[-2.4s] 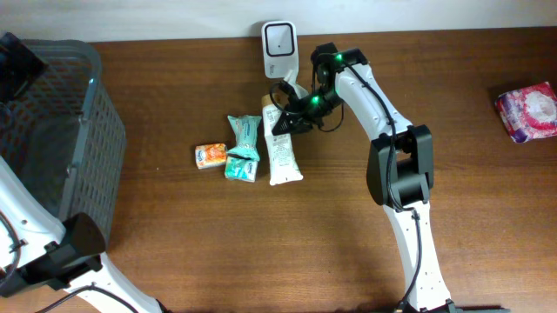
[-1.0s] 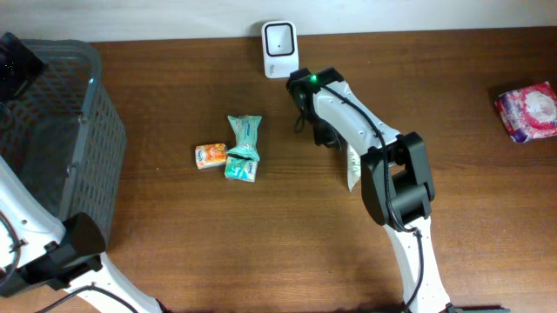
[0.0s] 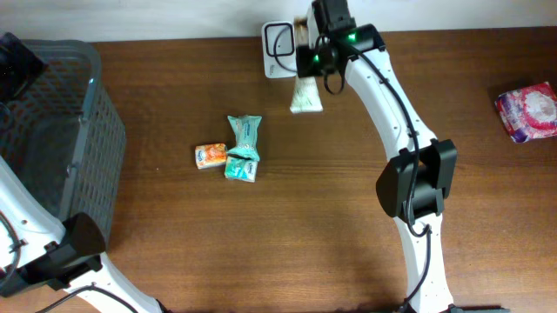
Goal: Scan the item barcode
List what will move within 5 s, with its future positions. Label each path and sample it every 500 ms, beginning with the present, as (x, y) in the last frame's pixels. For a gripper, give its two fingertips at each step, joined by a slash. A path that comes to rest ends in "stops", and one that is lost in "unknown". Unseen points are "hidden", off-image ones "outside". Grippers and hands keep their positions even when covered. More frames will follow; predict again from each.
white tube with tan cap: (305, 68) (347, 57) (507, 121) (553, 163) (547, 161) stops
mint green wipes pouch: (245, 137) (245, 137) (245, 137) (245, 137) (245, 137) (256, 138) (271, 131) (273, 126) (271, 122) (323, 130) (352, 136)
right gripper: (298, 73)/(301, 63) (349, 60)/(352, 52) (513, 111)/(517, 104) outside (330, 86)/(339, 63) (262, 138)/(269, 121) (267, 142)/(273, 128) (270, 136)/(274, 122) (270, 131)/(272, 116) (320, 136)/(323, 123) (371, 133)/(358, 122)

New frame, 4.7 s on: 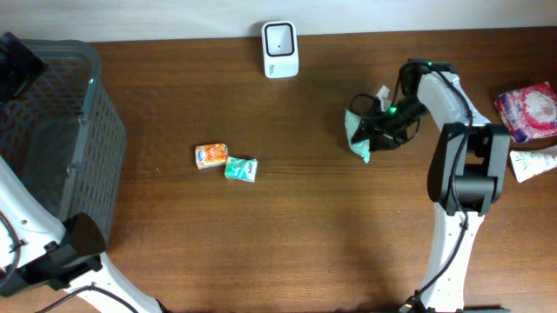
mint green wipes pouch: (358, 136) (349, 136) (358, 128) (351, 129) (332, 137) (313, 145) (315, 140) (317, 136) (316, 138) (294, 123) (277, 91)
right gripper: (352, 141)/(358, 130) (383, 128)/(359, 117) (366, 123)/(362, 114) (345, 132)/(350, 121) (321, 150)/(327, 134) (296, 168)/(305, 147) (309, 146)/(315, 132) (330, 132)/(320, 120) (319, 134)/(314, 122) (286, 123)/(291, 115) (270, 94)/(275, 89)

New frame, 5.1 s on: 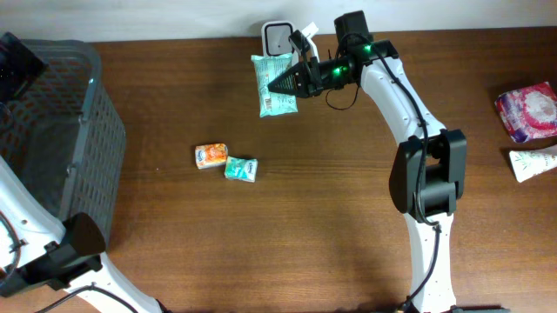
mint green wipes pouch: (274, 84) (268, 89) (308, 113) (339, 133) (328, 111) (292, 22) (321, 39) (521, 127) (533, 141) stops
right gripper: (268, 88)/(272, 83) (261, 92)/(265, 87) (300, 117)/(308, 111) (330, 137)/(341, 130) (320, 114)/(332, 109) (289, 38)/(291, 28) (318, 58)/(321, 48) (524, 120)/(528, 111) (501, 139)/(490, 113) (307, 175)/(310, 149) (234, 188)/(242, 164)

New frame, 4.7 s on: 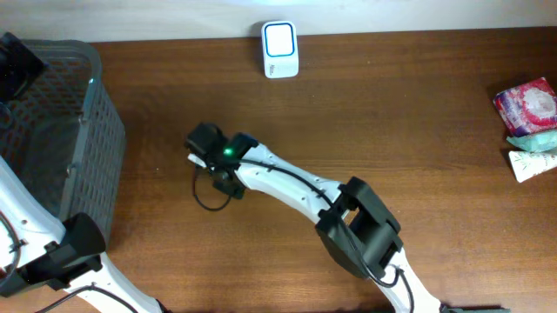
small teal tissue pack: hidden (247, 168) (302, 161) (309, 139) (302, 113) (346, 122) hidden hidden hidden hidden (494, 123)
right gripper: (230, 190)/(238, 163) (242, 177)/(250, 162) (304, 155)/(310, 142) (311, 135)/(317, 125) (304, 116)/(310, 108) (342, 129)/(350, 120) (352, 100)/(362, 92) (290, 51)/(300, 44) (438, 95)/(449, 88) (359, 111)/(370, 94) (238, 122)/(246, 97)

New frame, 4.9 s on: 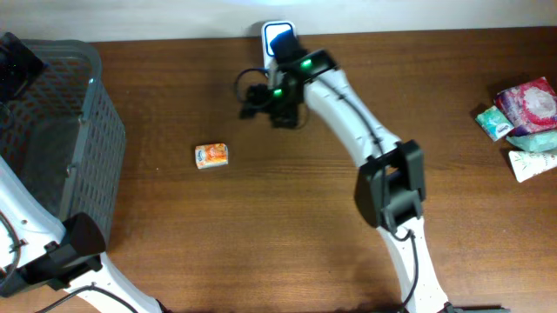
small orange tissue pack: (211, 156) (215, 155) (244, 135) (248, 128) (247, 127) (243, 126) (244, 133) (265, 130) (288, 117) hidden hidden
right gripper: (241, 116)/(251, 90) (226, 146)/(227, 128) (248, 139)/(246, 125) (253, 136)/(254, 120) (262, 138)/(261, 117) (255, 135)/(251, 117) (249, 135)/(249, 124) (270, 129)/(274, 120) (290, 104)/(296, 96) (296, 54)/(304, 45) (396, 79)/(406, 73)

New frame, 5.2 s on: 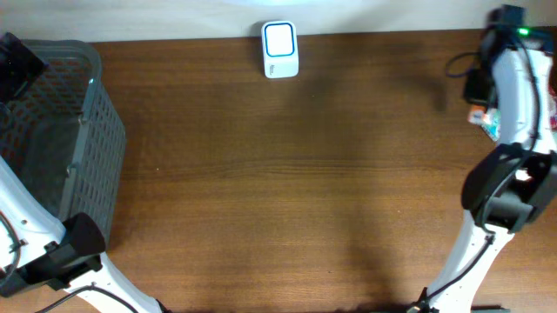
small orange tissue pack: (479, 110) (487, 150) stops
left gripper: outside outside outside outside outside outside outside (139, 141)/(191, 158) (139, 161)/(191, 172) (138, 191)/(191, 193) (135, 196)/(188, 194)
right gripper: (474, 106)/(486, 100) (458, 109)/(468, 70) (433, 136)/(462, 109) (409, 164)/(455, 148) (395, 181)/(452, 174) (398, 183)/(454, 178) (400, 184)/(456, 183) stops

